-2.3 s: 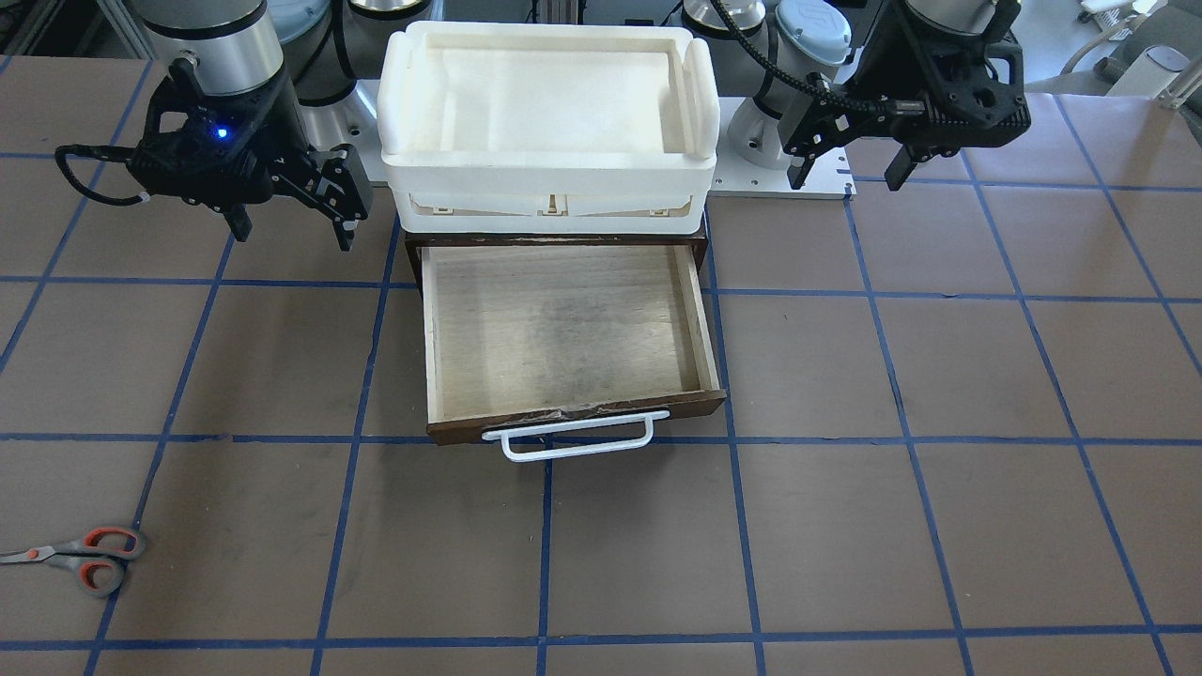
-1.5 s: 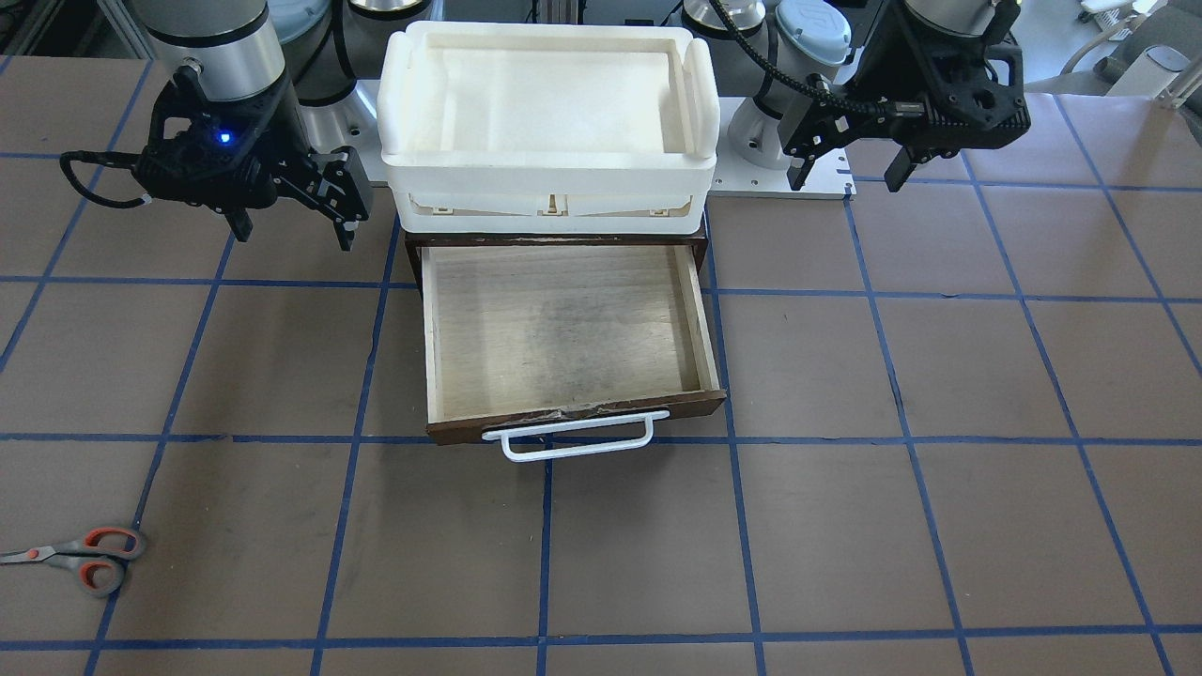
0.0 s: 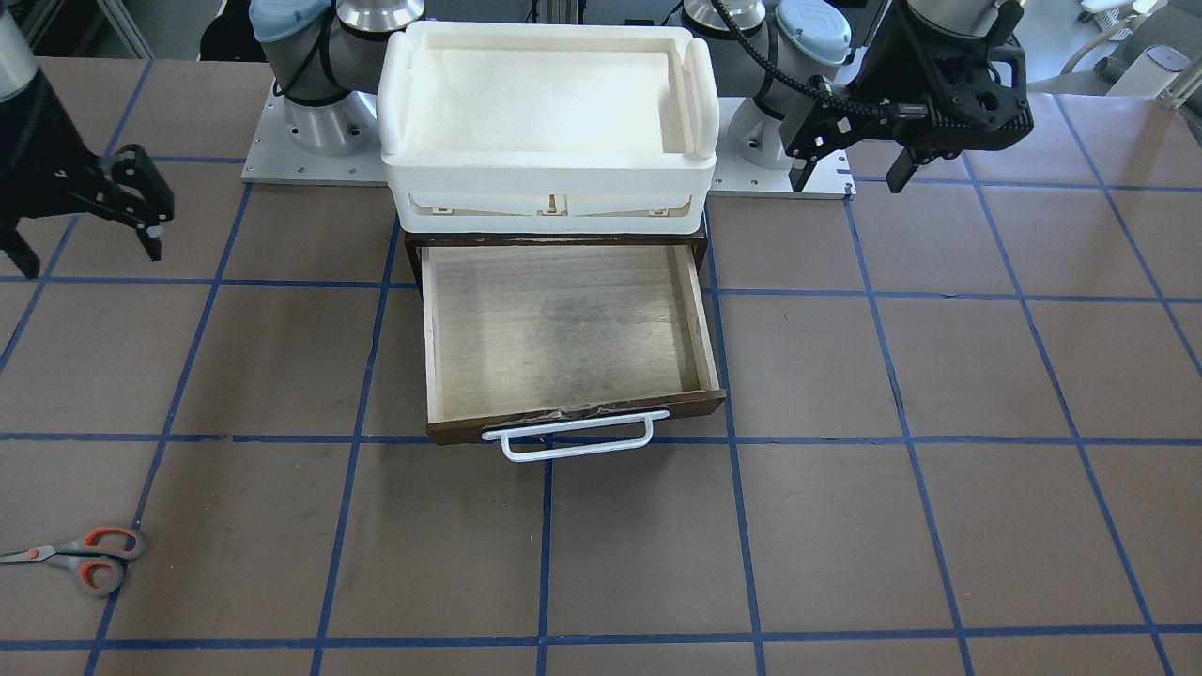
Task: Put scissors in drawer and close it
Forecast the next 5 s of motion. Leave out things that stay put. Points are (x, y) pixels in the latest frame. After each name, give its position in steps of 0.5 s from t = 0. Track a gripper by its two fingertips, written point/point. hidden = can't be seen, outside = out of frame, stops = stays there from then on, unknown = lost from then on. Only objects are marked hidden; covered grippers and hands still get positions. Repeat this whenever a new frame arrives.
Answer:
scissors with orange-grey handles: (60, 558) (60, 558) (60, 558) (60, 558) (60, 558) (60, 558) (60, 558) (60, 557) (61, 554) (64, 546) (72, 519)
left gripper: (32, 276)/(156, 257) (19, 341)/(119, 321) (6, 405)/(83, 385) (0, 457)/(64, 430) (0, 499)/(60, 459) (4, 536)/(60, 484) (16, 566)/(64, 501) (26, 590)/(66, 516) (26, 576)/(51, 530) (28, 559)/(41, 535) (34, 532)/(46, 510)

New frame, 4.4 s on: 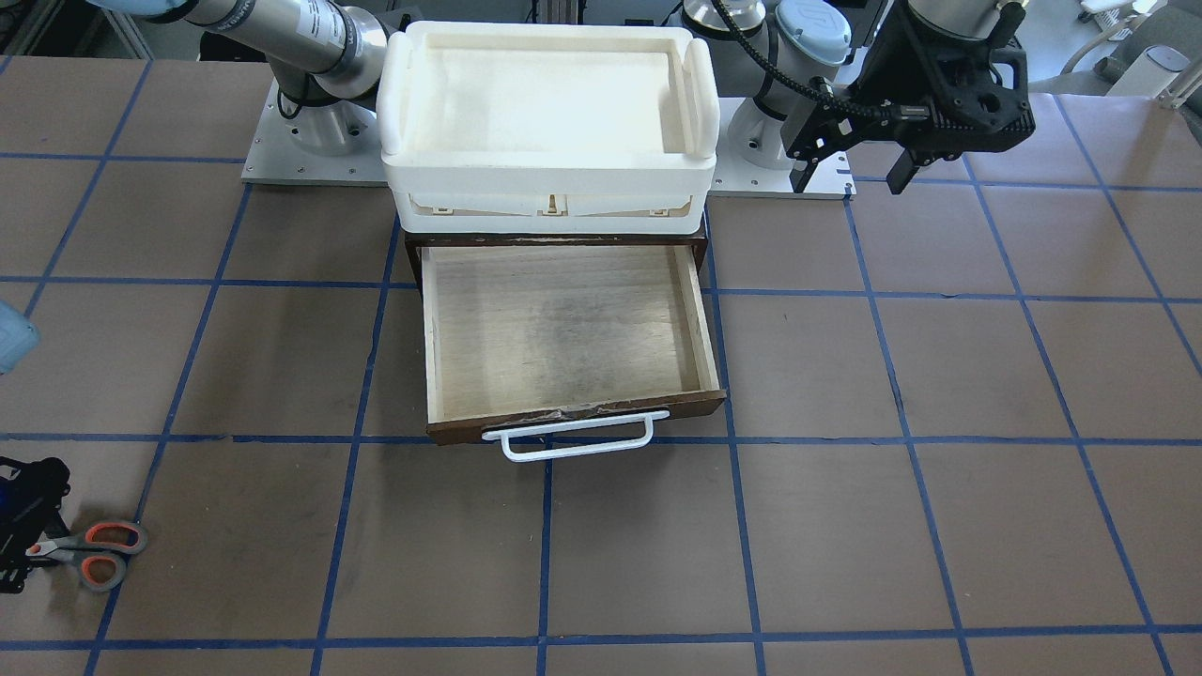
scissors with orange-grey handles: (62, 552) (70, 525) (78, 497) (86, 470) (229, 422) (374, 374) (494, 336) (532, 327) (559, 326) (563, 341) (567, 356)
left gripper: (26, 565)/(39, 541) (33, 538)/(44, 515) (39, 510)/(49, 490) (45, 483)/(54, 464) (190, 436)/(198, 418) (338, 388)/(345, 372) (462, 350)/(467, 335) (510, 344)/(513, 329) (533, 340)/(542, 319) (501, 339)/(532, 300) (470, 338)/(522, 282)

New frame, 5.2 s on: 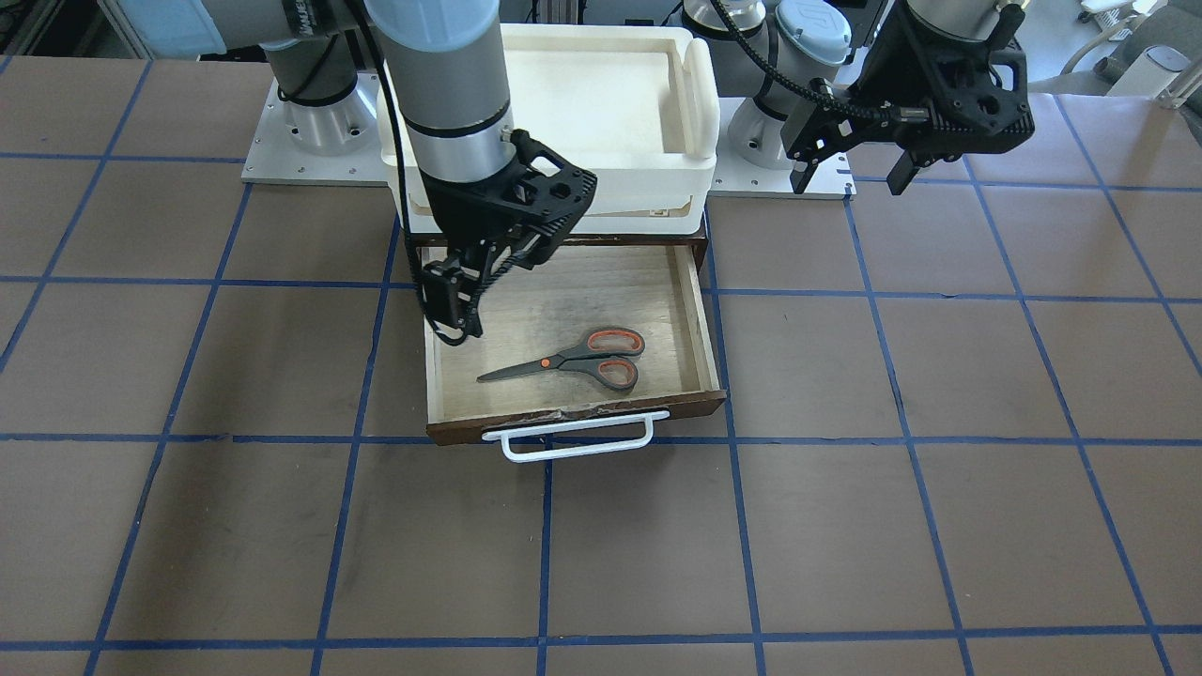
left gripper: (456, 338)/(518, 274) (326, 316)/(414, 274) (195, 294)/(310, 274) (172, 285)/(291, 271) (176, 279)/(294, 266) stops
right gripper: (798, 192)/(896, 193) (791, 232)/(888, 234) (785, 272)/(880, 274) (754, 342)/(838, 345) (717, 420)/(787, 423) (680, 498)/(736, 502) (647, 521)/(694, 524) (615, 528)/(654, 531) (588, 528)/(622, 530) (572, 513)/(605, 513) (560, 496)/(594, 496)

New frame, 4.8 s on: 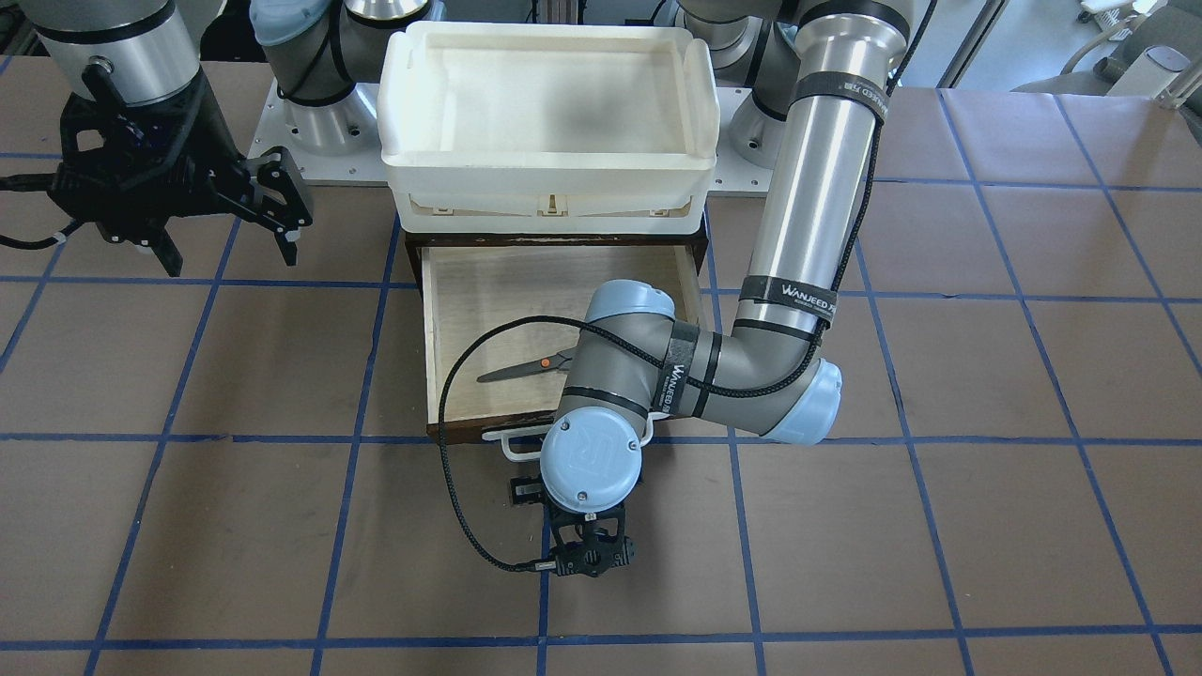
scissors with orange-grey handles: (569, 362) (569, 359) (568, 356) (566, 348) (564, 340) (562, 332) hidden hidden hidden hidden hidden
wooden drawer with white handle: (567, 342) (565, 337) (564, 333) (563, 324) (562, 314) (561, 303) (560, 285) (558, 267) (557, 257) stops
right gripper: (562, 503)/(595, 503) (558, 486)/(592, 486) (559, 478)/(593, 478) (561, 464)/(595, 464) (562, 449)/(596, 449) (564, 432)/(597, 432) (566, 398)/(600, 398) (569, 365)/(603, 365) (567, 345)/(600, 345) (564, 328)/(597, 328) (571, 329)/(612, 329)

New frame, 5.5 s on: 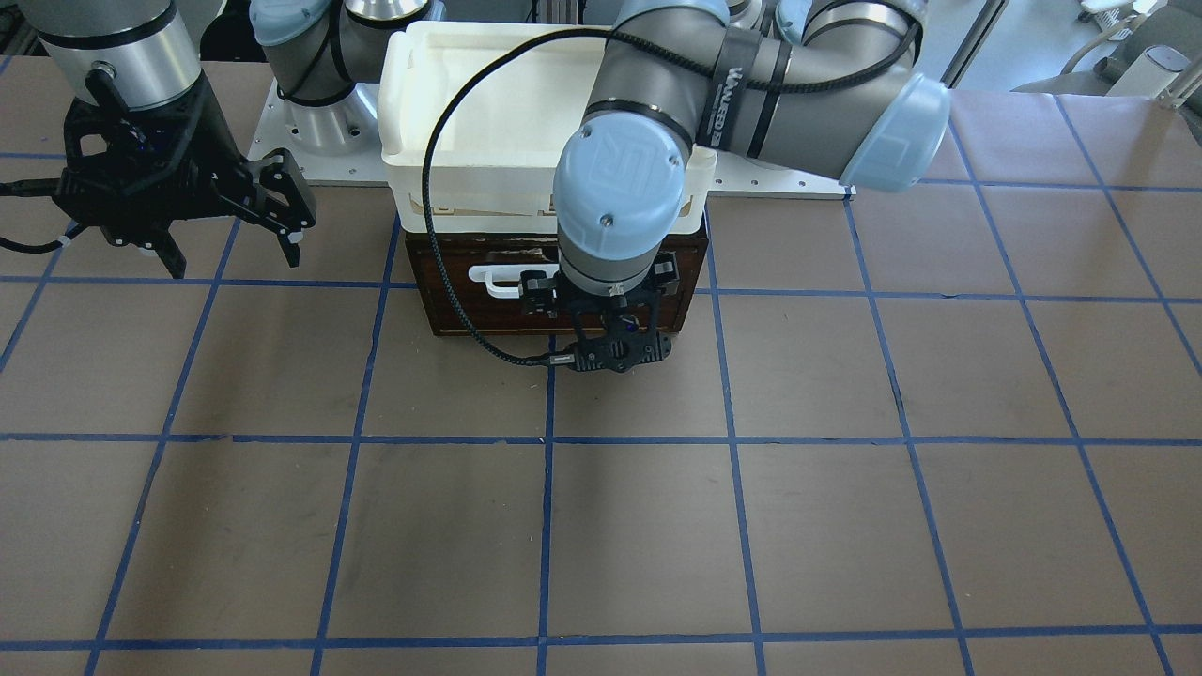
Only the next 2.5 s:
left gripper: (178, 276)/(295, 265) (177, 273)/(295, 263) (177, 269)/(295, 260) (182, 256)/(297, 252) stops
right gripper: (579, 330)/(627, 330) (657, 282)/(734, 288) (730, 236)/(833, 249) (745, 233)/(850, 246) (756, 227)/(858, 237) (763, 223)/(862, 231)

